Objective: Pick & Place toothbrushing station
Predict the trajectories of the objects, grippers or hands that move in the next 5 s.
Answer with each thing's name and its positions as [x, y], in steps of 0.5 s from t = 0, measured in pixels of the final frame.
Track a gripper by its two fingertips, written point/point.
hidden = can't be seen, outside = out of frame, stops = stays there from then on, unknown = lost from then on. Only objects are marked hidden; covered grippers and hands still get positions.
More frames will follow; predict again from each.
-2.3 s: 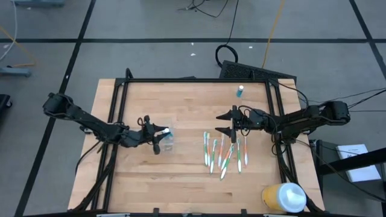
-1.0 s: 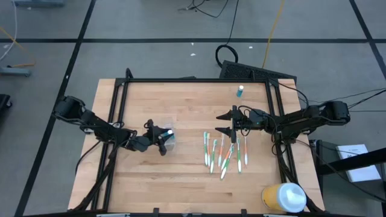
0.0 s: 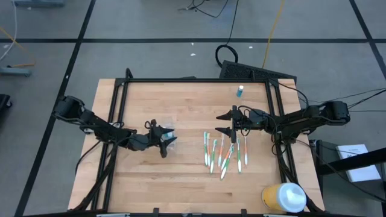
teal bottle with white cap: [239, 91] [239, 91] [239, 91] [239, 91] [239, 92] [236, 94] [220, 104] [206, 120] [200, 132] stops
robot's left gripper: [174, 130]/[177, 137] [163, 118]/[167, 125] [152, 105]/[157, 111] [153, 101]/[158, 107] [152, 100]/[158, 105] [153, 100]/[159, 106] [153, 99]/[159, 103] [176, 112]/[179, 119] [195, 124]/[195, 131] [202, 129]/[202, 137] [203, 129]/[203, 136]
robot's right gripper: [215, 128]/[216, 119] [222, 116]/[227, 109] [236, 105]/[244, 100] [235, 99]/[243, 96] [234, 96]/[242, 93] [233, 95]/[238, 93] [215, 102]/[216, 99] [200, 125]/[201, 122] [198, 136]/[198, 132] stops

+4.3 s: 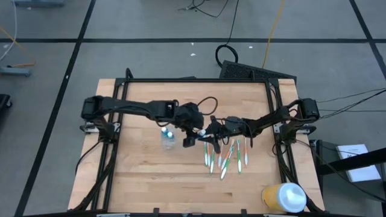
teal bottle with white cap: [200, 134] [201, 134] [201, 134] [201, 133] [201, 133] [197, 125] [171, 124] [161, 129] [161, 131] [165, 132] [168, 133]
robot's left gripper: [201, 128]/[201, 136] [203, 129]/[203, 137] [203, 130]/[203, 136] [203, 129]/[203, 135] [203, 130]/[203, 133] [198, 122]/[198, 126] [173, 118]/[174, 122] [162, 124]/[164, 128] [163, 127]/[165, 130] [166, 128]/[168, 131] [167, 128]/[169, 131]
robot's right gripper: [198, 139]/[198, 135] [198, 139]/[198, 135] [198, 139]/[198, 135] [199, 139]/[198, 135] [199, 139]/[198, 135] [200, 143]/[200, 133] [206, 140]/[206, 129] stops

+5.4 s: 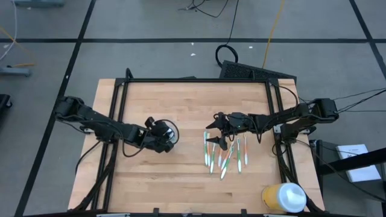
orange and white toothbrush: [245, 148] [245, 148] [245, 148] [245, 148] [245, 148] [245, 148] [245, 148] [245, 148] [245, 148] [245, 148] [234, 140]
robot's left gripper: [169, 128]/[171, 131] [168, 127]/[171, 131] [167, 126]/[171, 132] [165, 122]/[168, 129] [151, 117]/[152, 124] [143, 110]/[144, 117] [151, 117]/[152, 124] stops
robot's right gripper: [206, 140]/[206, 129] [206, 140]/[206, 129] [206, 140]/[206, 129] [207, 141]/[207, 130] [207, 141]/[208, 130] [205, 140]/[205, 128] [205, 140]/[205, 129] [235, 136]/[244, 130] [240, 141]/[250, 136] [244, 138]/[250, 135] [237, 129]/[240, 128]

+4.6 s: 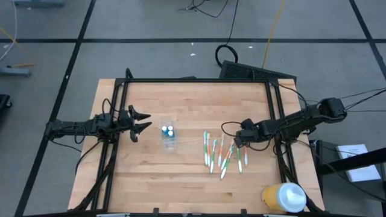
orange and white toothbrush: [245, 148] [231, 138] [217, 127] [203, 117] [181, 111] [169, 110] [166, 111] [165, 114] [160, 118] stops
robot's right gripper: [244, 137]/[249, 135] [233, 128]/[235, 127] [208, 117]/[208, 115] [199, 109]/[199, 107] [175, 102]/[176, 100] [165, 100]/[165, 98] [161, 104]/[161, 102] [160, 106]/[162, 103] [160, 109]/[162, 102] [192, 136]/[193, 129] [225, 149]/[229, 143]

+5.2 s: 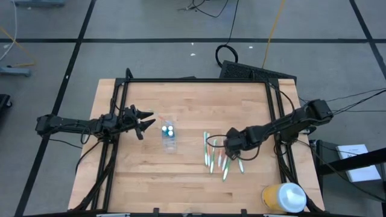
green and white toothbrush: [239, 156] [239, 155] [239, 155] [240, 155] [243, 155] [229, 142] [222, 135] [217, 130] [215, 127] [210, 129] [196, 130]
robot's left gripper: [154, 114]/[156, 120] [154, 114]/[156, 120] [154, 114]/[156, 120] [154, 114]/[156, 120] [154, 114]/[156, 120] [154, 114]/[156, 120] [158, 120]/[158, 127] [180, 124]/[180, 132] [202, 128]/[203, 136] [205, 131]/[206, 136] [200, 129]/[200, 130]
robot's right gripper: [234, 147]/[239, 142] [235, 145]/[240, 140] [231, 141]/[235, 137] [234, 140]/[237, 138] [234, 142]/[235, 140] [214, 138]/[214, 137] [200, 126]/[200, 125] [199, 126]/[199, 124] [199, 125]/[199, 124] [199, 127]/[199, 125] [201, 135]/[201, 127]

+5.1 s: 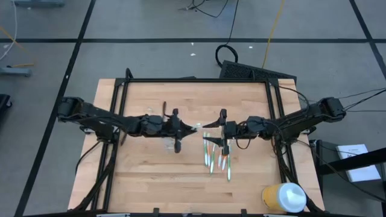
green and white toothbrush: [193, 130] [165, 131] [165, 135] [166, 137] [169, 138] [174, 138] stops
green and white toothbrush: [229, 163] [229, 163] [229, 163] [229, 163] [229, 163] [229, 163] [229, 163] [229, 163] [230, 163] hidden [240, 160]
robot's left gripper: [196, 129]/[196, 130] [171, 130]/[171, 131] [169, 136]/[169, 137] [170, 138]/[170, 139] [170, 135]/[171, 139] [169, 132]/[171, 140] [169, 127]/[171, 135] [171, 125]/[173, 132] stops
robot's right gripper: [203, 137]/[203, 127] [205, 135]/[206, 124] [205, 134]/[205, 124] [205, 134]/[205, 124] [205, 135]/[205, 125] [205, 135]/[205, 125] [214, 146]/[215, 137] [228, 149]/[232, 142] [225, 172]/[227, 165] [233, 168]/[236, 162] [241, 152]/[247, 148]

